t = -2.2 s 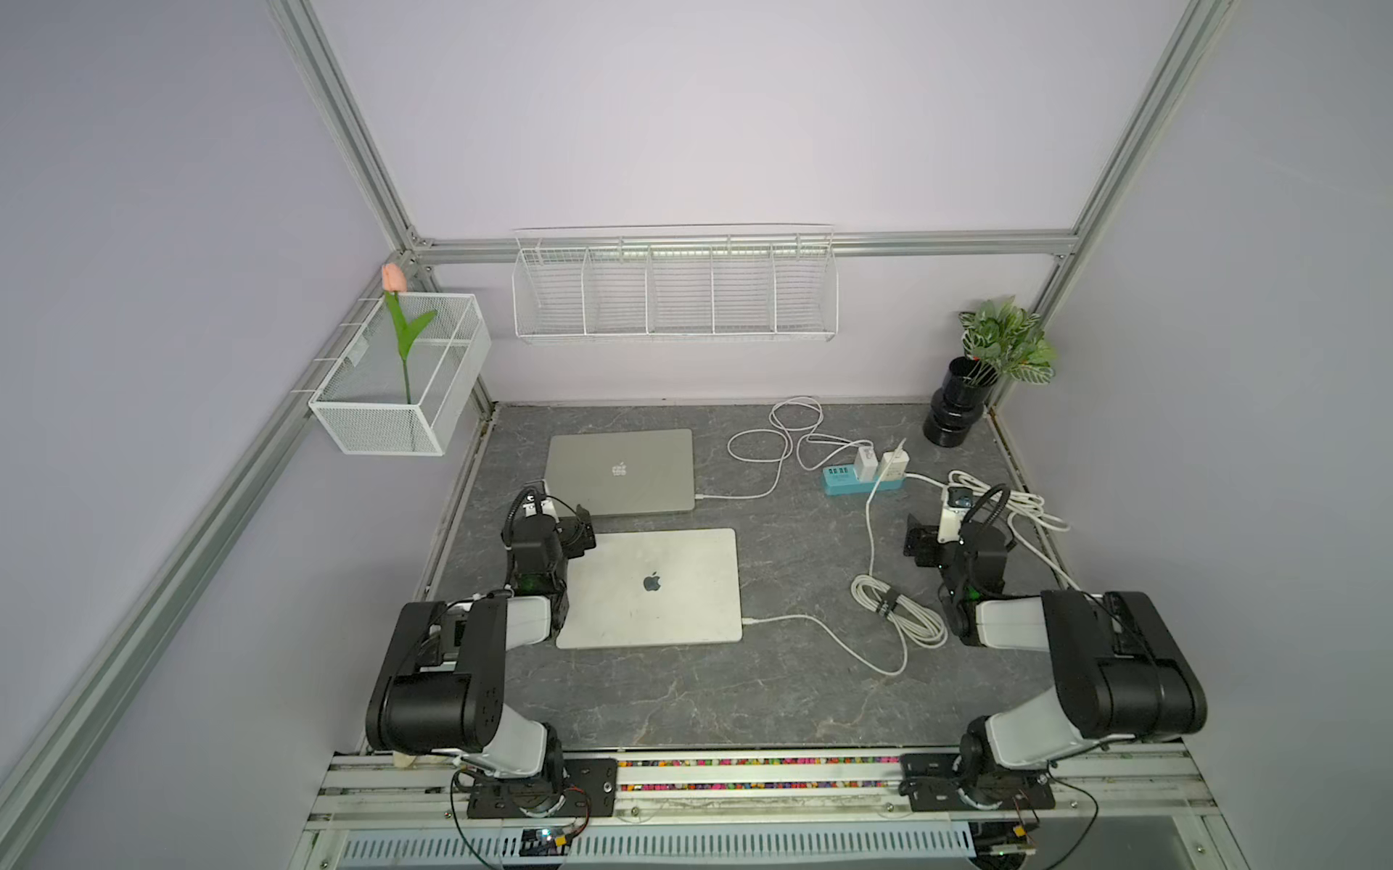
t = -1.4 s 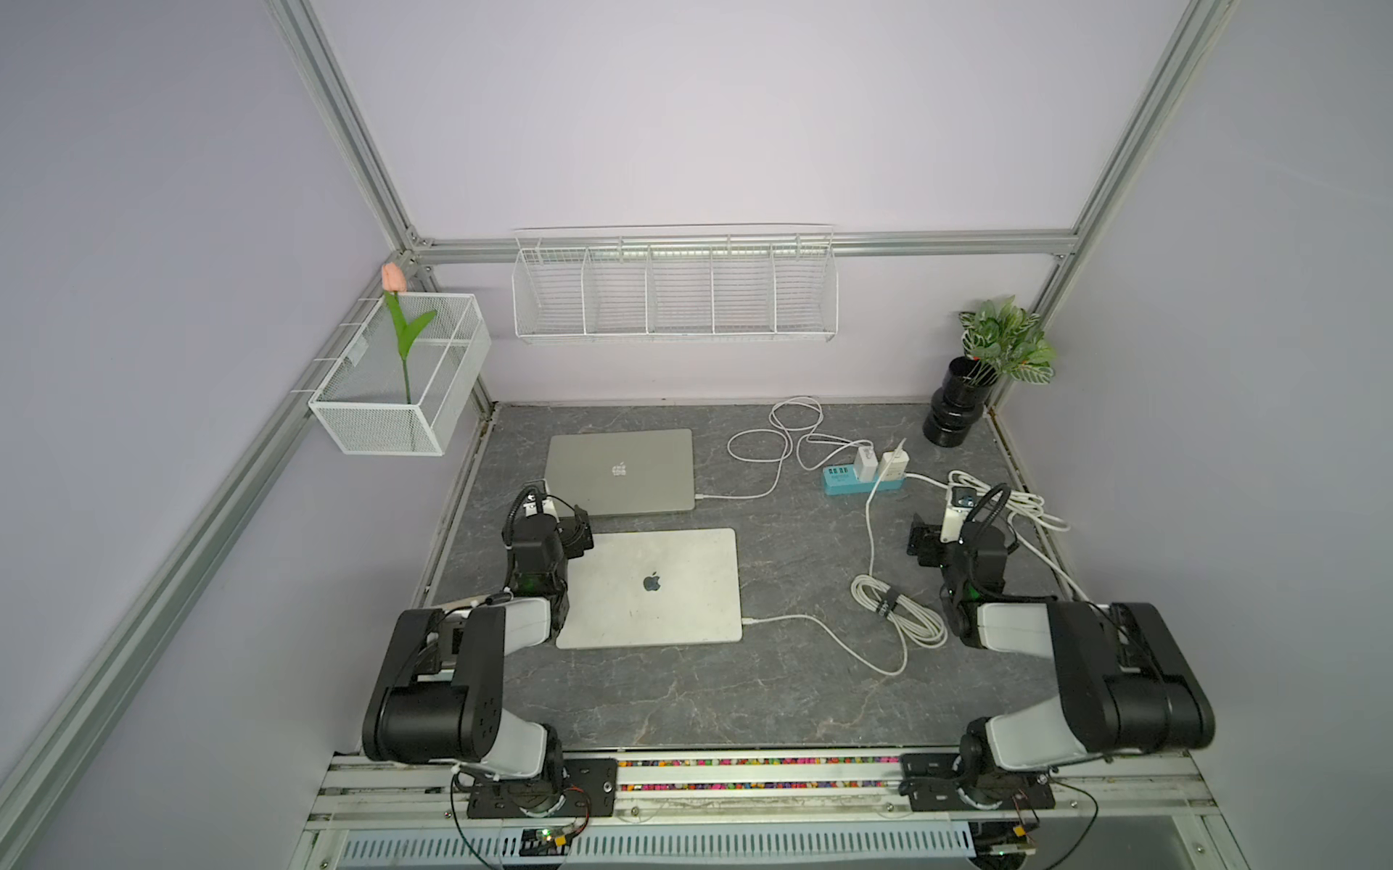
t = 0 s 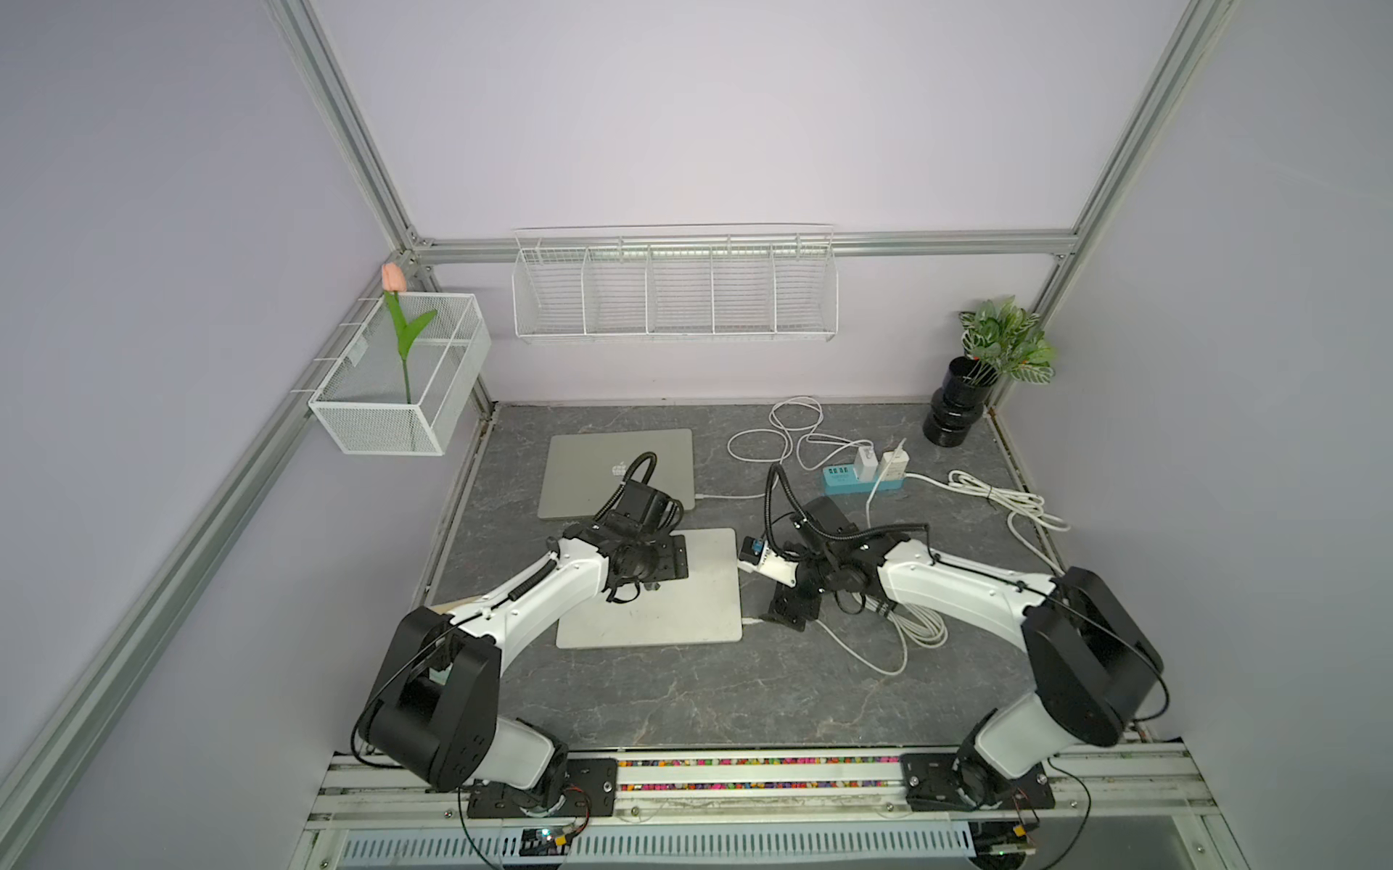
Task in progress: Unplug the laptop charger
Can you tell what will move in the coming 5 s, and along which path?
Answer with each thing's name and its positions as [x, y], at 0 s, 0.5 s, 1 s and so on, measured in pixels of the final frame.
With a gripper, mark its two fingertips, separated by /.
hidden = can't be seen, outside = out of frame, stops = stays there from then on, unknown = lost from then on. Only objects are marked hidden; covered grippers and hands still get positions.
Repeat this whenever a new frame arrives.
robot's left gripper: [634, 569]/[681, 562] [649, 576]/[694, 572] [643, 592]/[688, 588] [638, 590]/[683, 587] [635, 586]/[680, 584] [621, 533]/[670, 529] [722, 414]/[759, 418] [834, 335]/[878, 353] [879, 401]/[918, 423] [893, 425]/[929, 446] [894, 449]/[917, 463]
robot's right gripper: [762, 617]/[773, 574] [768, 634]/[770, 594] [768, 619]/[768, 613] [771, 620]/[771, 618] [786, 621]/[786, 619] [784, 599]/[791, 564] [867, 445]/[895, 440] [928, 423]/[951, 435] [925, 424]/[944, 439] [915, 431]/[933, 446] [906, 436]/[923, 449]

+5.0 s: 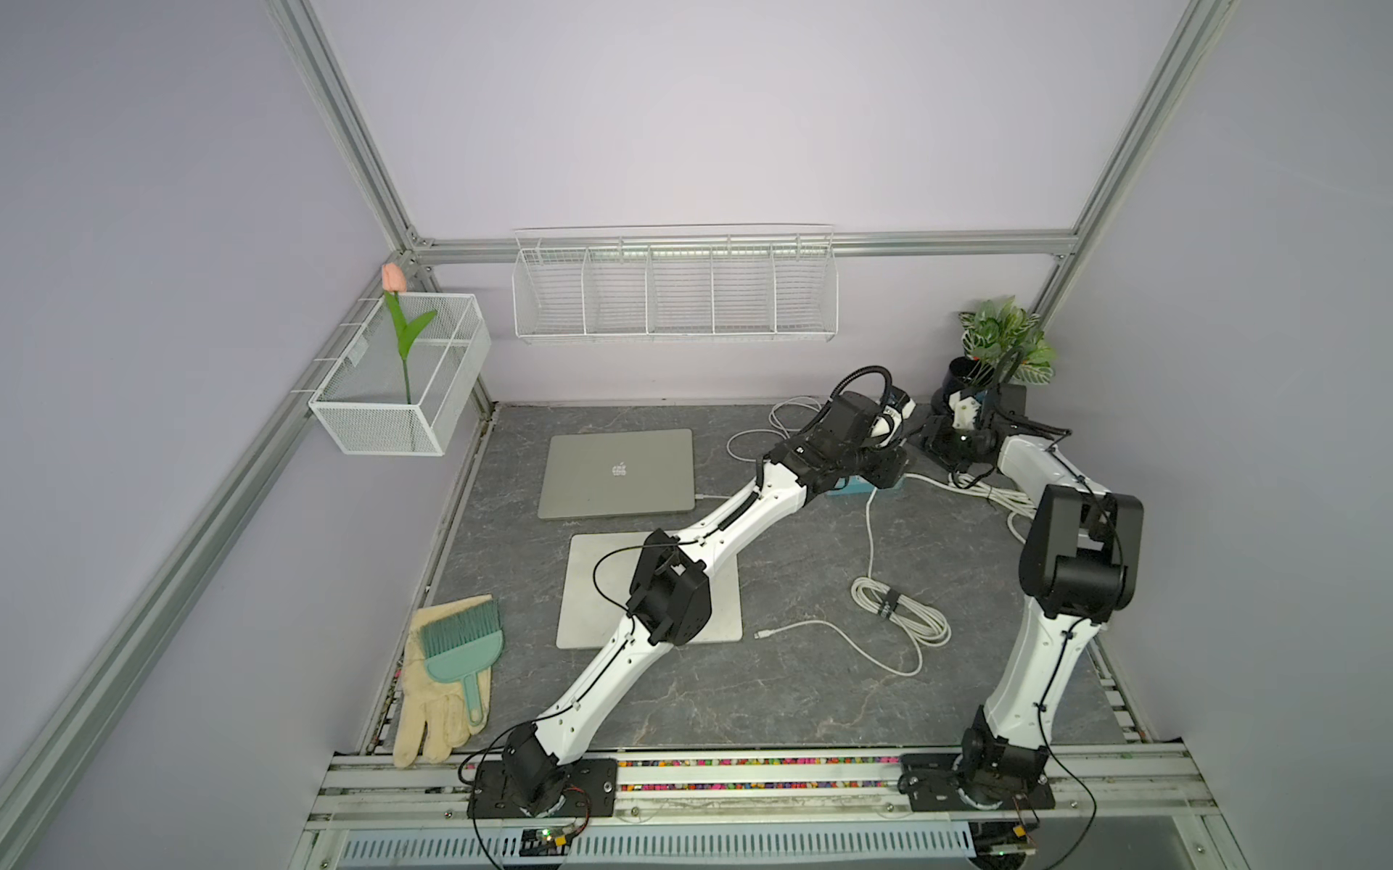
robot's right gripper: [906, 436]/[923, 450] [902, 437]/[919, 450] [903, 440]/[921, 452] [904, 442]/[921, 454] [903, 447]/[920, 459] [902, 449]/[920, 459] [903, 452]/[922, 462] [903, 476]/[922, 485] [910, 458]/[931, 468] [905, 457]/[925, 468] [896, 463]/[915, 473]

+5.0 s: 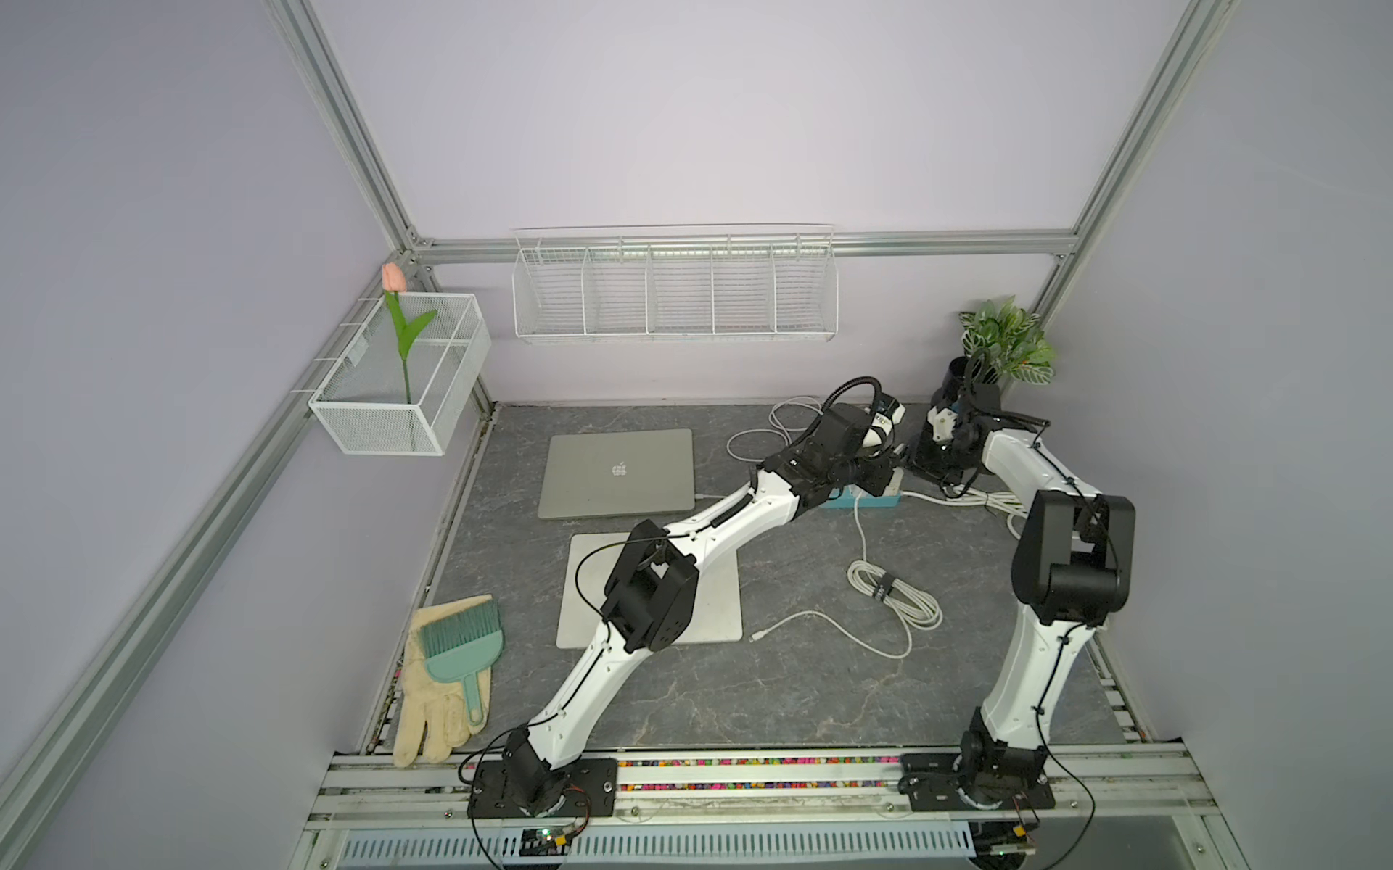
blue power strip: [860, 496] [860, 505] [861, 506] [862, 507] [862, 507] [862, 507] [861, 506] [860, 505] [858, 511] [857, 520] [855, 525]
white power adapter: [862, 481] [862, 492] [862, 492] [862, 492] [862, 492] [862, 492] [862, 492] [862, 492] [861, 497] [860, 504] [860, 509]
robot's left gripper: [897, 459]/[899, 460] [897, 457]/[899, 458] [897, 458]/[899, 459] [892, 466]/[895, 467] [889, 470]/[892, 471] [890, 470]/[892, 471] [890, 470]/[893, 471] [896, 464]/[898, 465] [899, 461]/[901, 462] [907, 456]/[909, 457] [934, 431]/[936, 432]
robot's right gripper: [896, 463]/[915, 473] [897, 478]/[918, 487] [910, 459]/[933, 468] [911, 480]/[933, 490] [905, 488]/[926, 498] [899, 484]/[919, 493] [900, 483]/[920, 491] [899, 483]/[919, 489] [898, 482]/[919, 488] [898, 481]/[918, 487] [899, 526]/[918, 530]

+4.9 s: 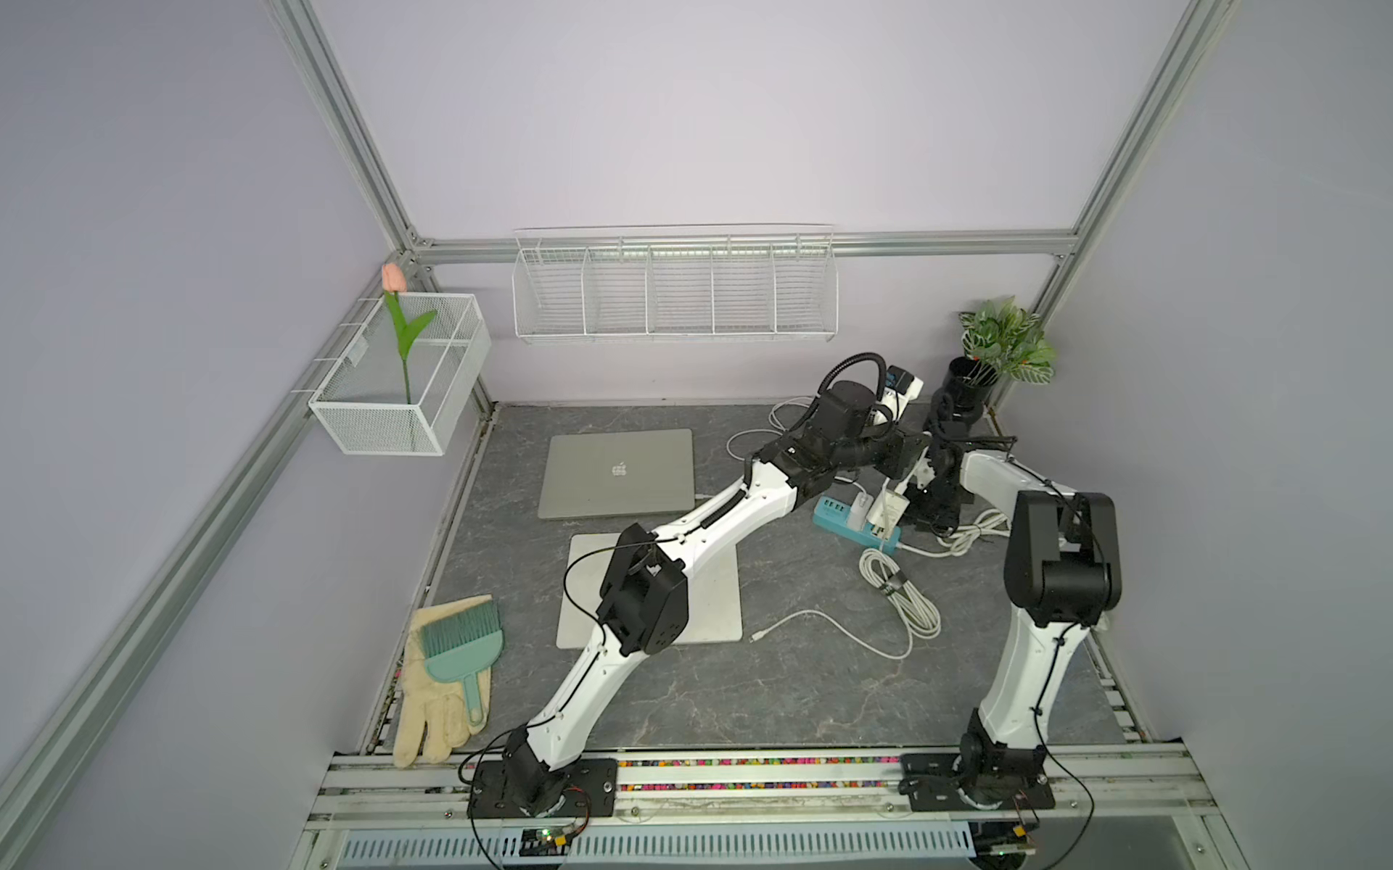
white power adapter: [888, 509] [910, 472] [898, 484] [886, 507] [885, 512] stops
robot's left gripper: [928, 440]/[930, 441] [926, 435]/[928, 436] [909, 451]/[911, 452] [900, 468]/[902, 469] [900, 468]/[902, 470] [901, 477]/[903, 478] stops
robot's right gripper: [898, 522]/[918, 527] [900, 526]/[923, 531] [929, 489]/[956, 500] [901, 519]/[925, 529] [894, 501]/[919, 506] [883, 500]/[906, 499] [880, 506]/[897, 505] [884, 510]/[901, 509] [887, 516]/[904, 515] [887, 505]/[910, 505] [884, 504]/[900, 505]

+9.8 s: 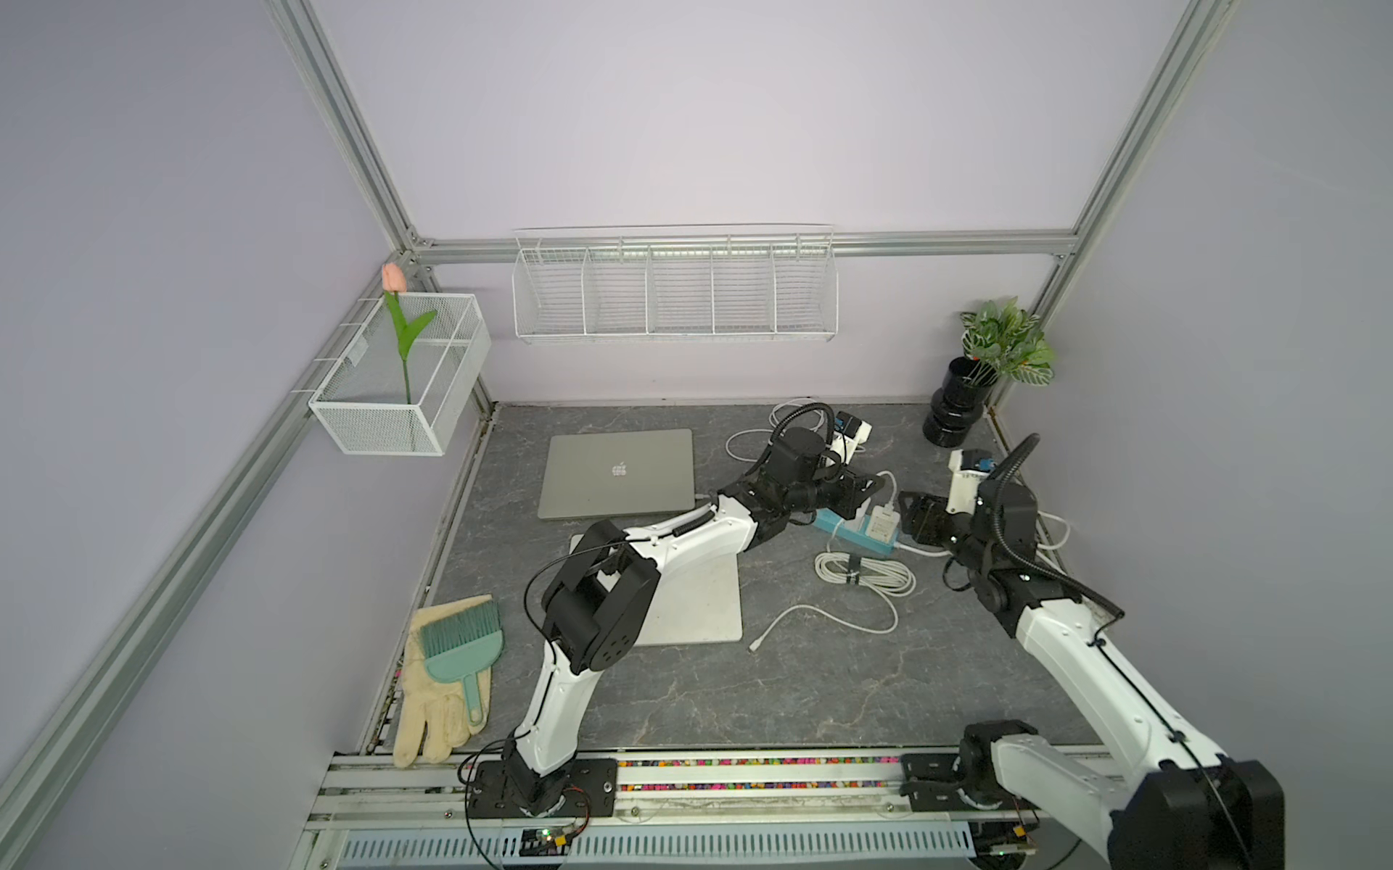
robot's left gripper: [880, 481]/[882, 482] [882, 484]/[884, 485] [880, 487]/[882, 488] [879, 488]/[881, 489] [875, 485]/[885, 491] [886, 465]/[903, 481] [883, 504]/[896, 518] [884, 500]/[895, 510] stops
robot's right gripper: [900, 494]/[934, 501] [895, 510]/[914, 524] [896, 504]/[912, 517] stops

